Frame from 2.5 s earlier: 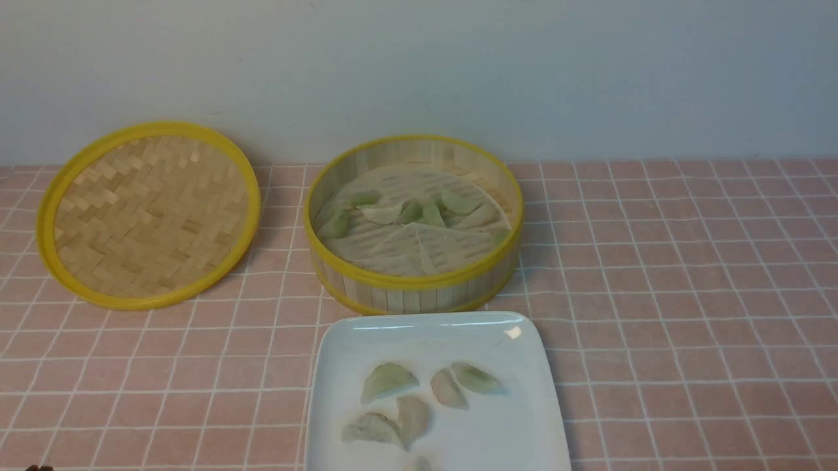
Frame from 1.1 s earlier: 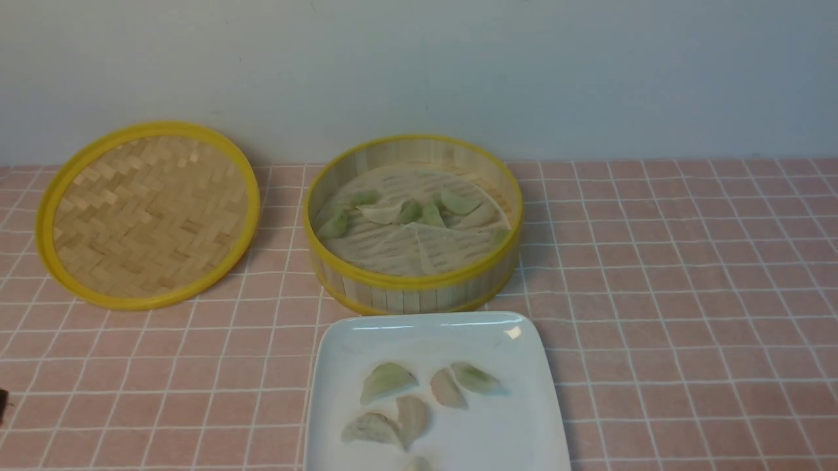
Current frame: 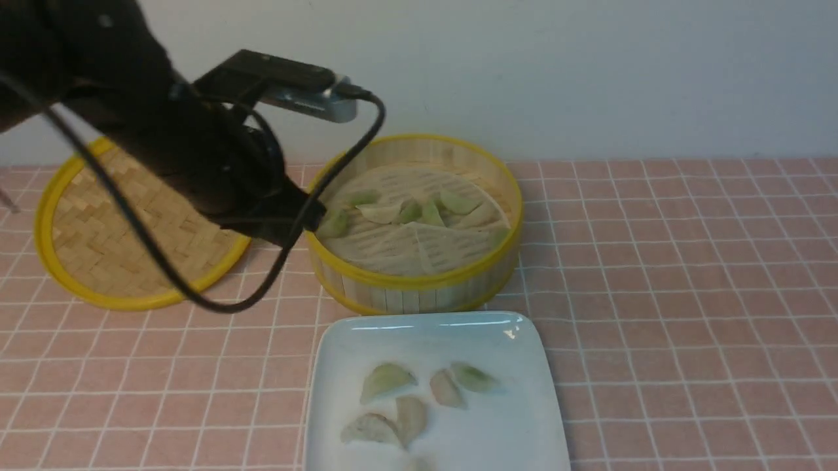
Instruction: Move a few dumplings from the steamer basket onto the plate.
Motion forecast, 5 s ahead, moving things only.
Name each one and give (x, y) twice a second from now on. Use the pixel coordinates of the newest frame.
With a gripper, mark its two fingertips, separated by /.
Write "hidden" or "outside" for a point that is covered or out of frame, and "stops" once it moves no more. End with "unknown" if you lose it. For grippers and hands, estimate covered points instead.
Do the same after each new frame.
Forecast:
green dumpling: (335, 225) (335, 225) (335, 225) (339, 255) (346, 304) (353, 354) (357, 362) stops
robot's left gripper: (291, 240)/(291, 240) (335, 206)/(336, 206) (334, 211)/(361, 226) (333, 200)/(348, 206) (340, 210)/(359, 215) (357, 340)/(376, 348) (349, 293)/(361, 298) (234, 264)/(234, 264) (196, 335)/(196, 335) (196, 336)/(196, 336) (192, 346)/(192, 346)
robot's right gripper: outside outside outside outside outside (814, 232)/(814, 232) (628, 149)/(629, 149) (486, 167)/(500, 159) (460, 216)/(486, 200) (471, 219)/(494, 201) (475, 223)/(495, 207)

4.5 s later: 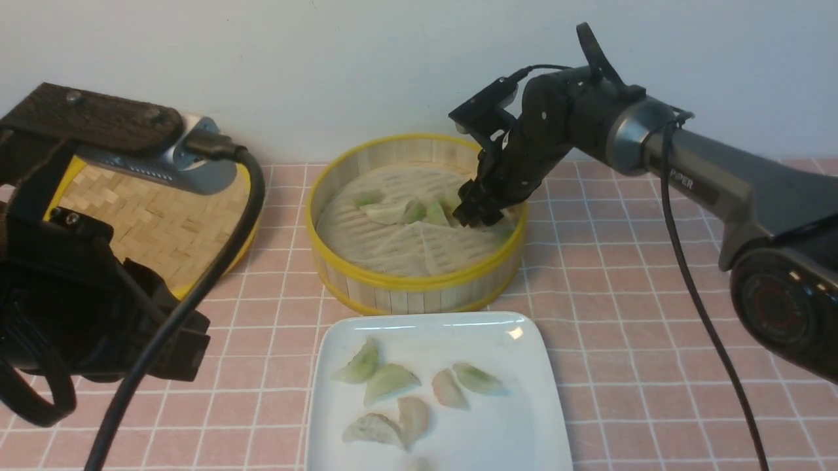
pale pink dumpling: (481, 218) (481, 218) hidden hidden (486, 336) (487, 348) stops
robot's left gripper: (196, 336)/(196, 336) (192, 346)/(192, 346) (192, 346)/(192, 346) (201, 328)/(201, 328) (202, 327)/(202, 327) (202, 326)/(202, 326) (213, 297)/(213, 297) (230, 265)/(230, 265) (61, 297)/(61, 297) outside (17, 413)/(17, 413)
robot's right gripper: (471, 219)/(494, 201) (475, 223)/(495, 207) (484, 174)/(507, 158) (483, 227)/(510, 212) (466, 336)/(492, 322) (474, 323)/(512, 304) (739, 155)/(739, 155) outside outside stops

